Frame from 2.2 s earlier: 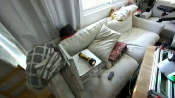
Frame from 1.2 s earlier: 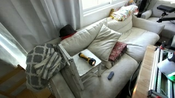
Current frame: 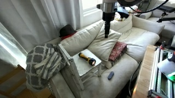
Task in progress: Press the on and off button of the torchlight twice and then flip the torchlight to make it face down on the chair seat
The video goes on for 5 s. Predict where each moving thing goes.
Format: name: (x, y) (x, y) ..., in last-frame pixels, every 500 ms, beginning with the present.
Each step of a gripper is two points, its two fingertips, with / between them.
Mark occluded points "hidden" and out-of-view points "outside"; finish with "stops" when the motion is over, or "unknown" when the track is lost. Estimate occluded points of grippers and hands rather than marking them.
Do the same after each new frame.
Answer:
gripper: (106, 31)/(106, 37) (105, 33)/(105, 39) (96, 40)/(94, 46) (92, 48)/(89, 55) (92, 50)/(89, 56) (91, 51)/(89, 57) (91, 55)/(89, 58) (90, 57)/(90, 57) stops

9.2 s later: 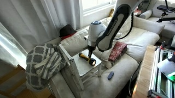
gripper: (90, 57)/(89, 58) (90, 57)/(90, 57) (90, 56)/(90, 56) (90, 56)/(90, 56) (90, 57)/(90, 57) (90, 57)/(90, 57) (90, 56)/(90, 56) (90, 56)/(90, 56) (90, 56)/(90, 56) (88, 53)/(88, 54) (86, 50)/(85, 55)

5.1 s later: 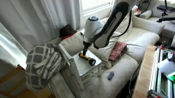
gripper: (86, 49)/(84, 55) (85, 51)/(82, 57) (84, 53)/(81, 58) (84, 54)/(81, 59) (83, 56)/(81, 59) (82, 57)/(80, 59) (80, 56)/(78, 59) (81, 53)/(80, 58) (82, 56)/(81, 62) (81, 55)/(80, 61) (80, 57)/(80, 63)

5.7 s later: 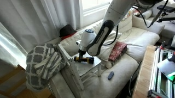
yellow and black torchlight: (84, 60) (84, 58) (84, 57) (83, 56) (82, 56) (82, 55) (80, 55) (78, 55) (80, 55) (81, 55) (81, 54)
gripper: (79, 59)/(79, 62) (76, 56)/(76, 60) (76, 55)/(77, 58) (77, 54)/(77, 57) (77, 53)/(77, 57) (76, 52)/(76, 56) (76, 52)/(76, 55) (76, 51)/(76, 55) (76, 51)/(76, 55) (77, 50)/(77, 54) (79, 51)/(79, 54)

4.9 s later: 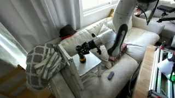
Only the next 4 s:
gripper: (78, 51)/(78, 54) (80, 50)/(80, 54) (80, 51)/(80, 55) (82, 52)/(82, 58) (87, 55)/(88, 60) (95, 54)/(96, 60) (100, 55)/(101, 61) (98, 47)/(99, 53) (98, 38)/(98, 44)

